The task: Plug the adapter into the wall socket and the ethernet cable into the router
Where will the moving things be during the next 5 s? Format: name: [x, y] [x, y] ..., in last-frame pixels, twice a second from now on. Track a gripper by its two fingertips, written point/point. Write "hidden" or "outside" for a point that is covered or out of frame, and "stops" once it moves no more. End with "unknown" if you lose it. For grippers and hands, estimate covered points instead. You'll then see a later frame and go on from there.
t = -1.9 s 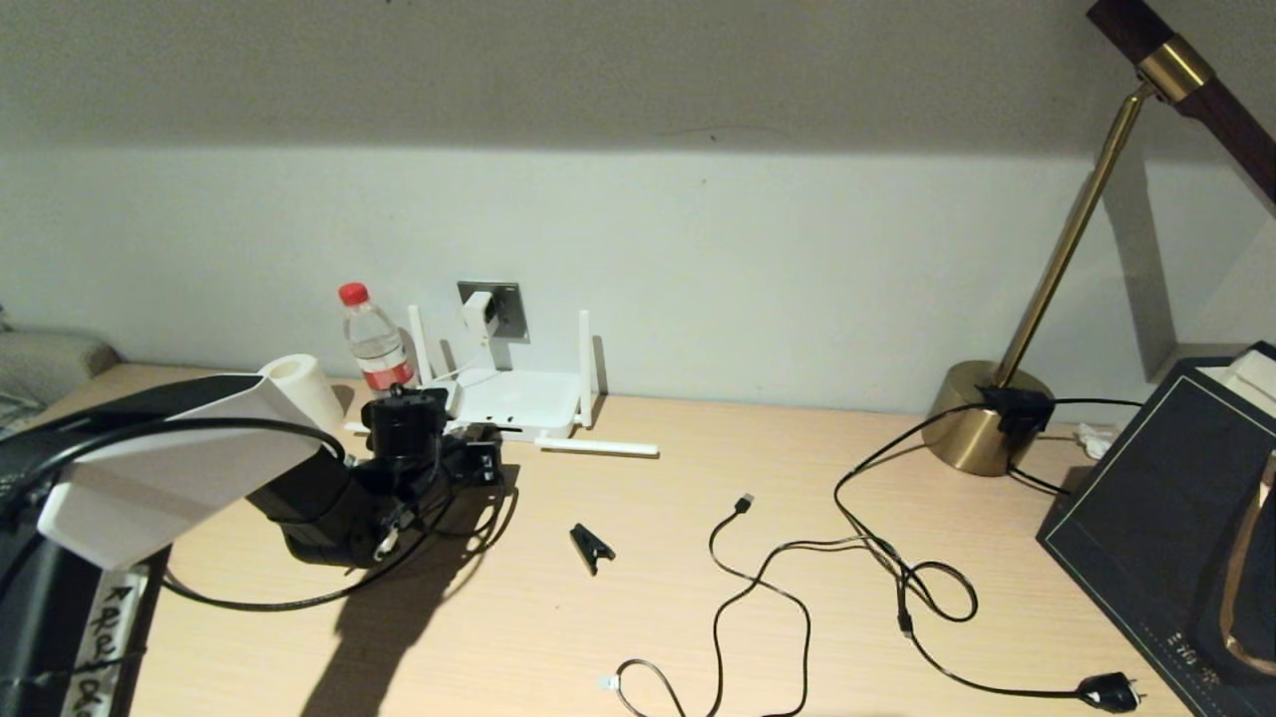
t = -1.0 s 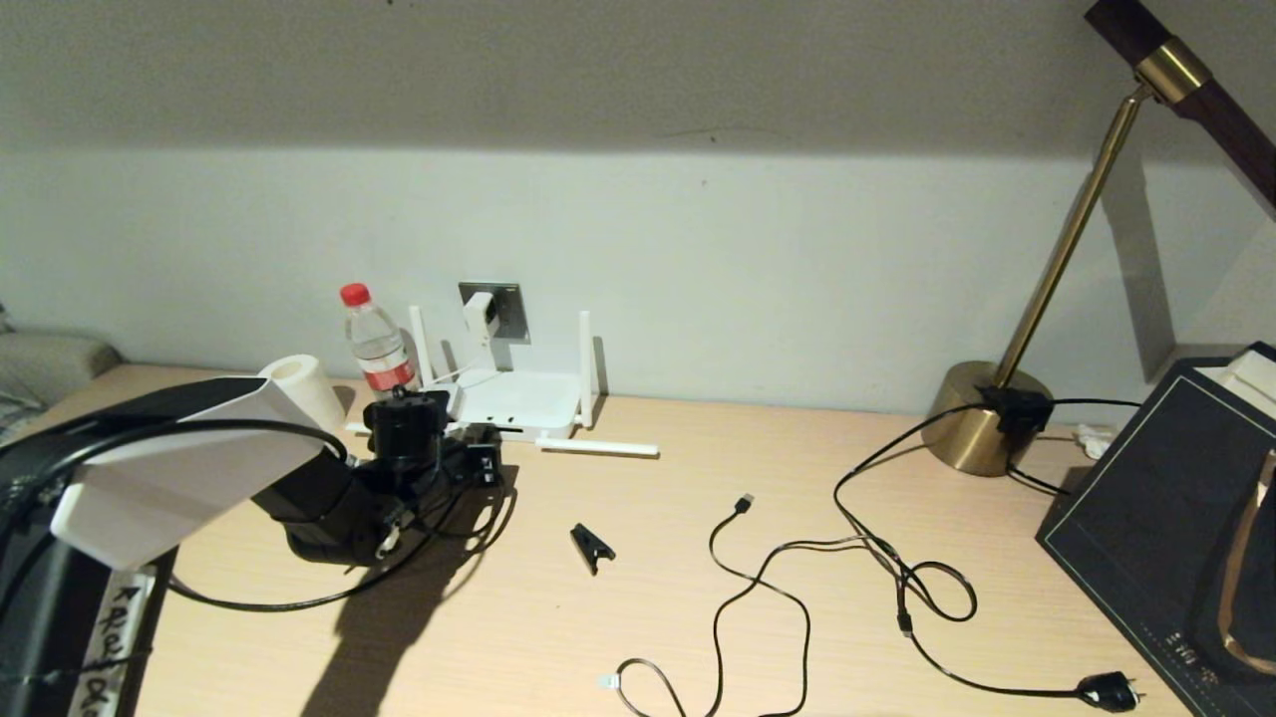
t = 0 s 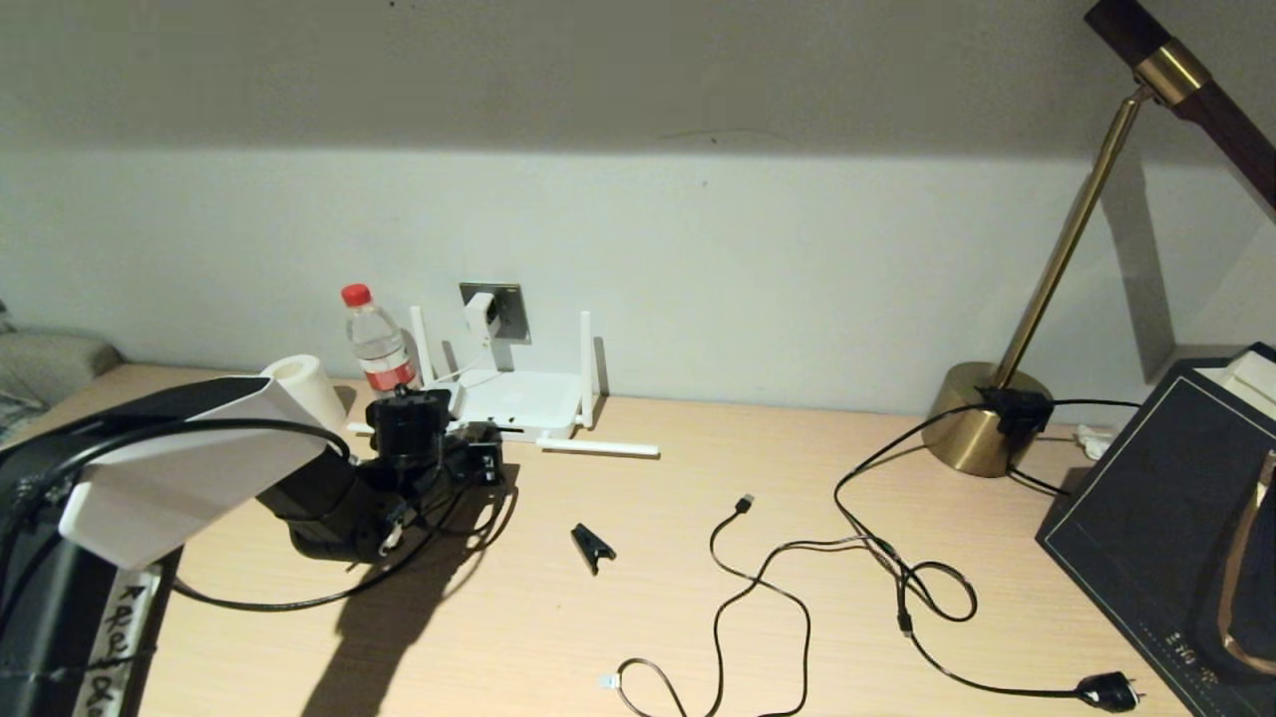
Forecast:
robot's left gripper: [494, 442]/[498, 442] [495, 439]/[499, 439] [477, 437]/[518, 439] [467, 435]/[523, 438] [452, 435]/[519, 439] [445, 431]/[520, 439] [396, 379]/[490, 389] [137, 408]/[280, 425] outside outside outside

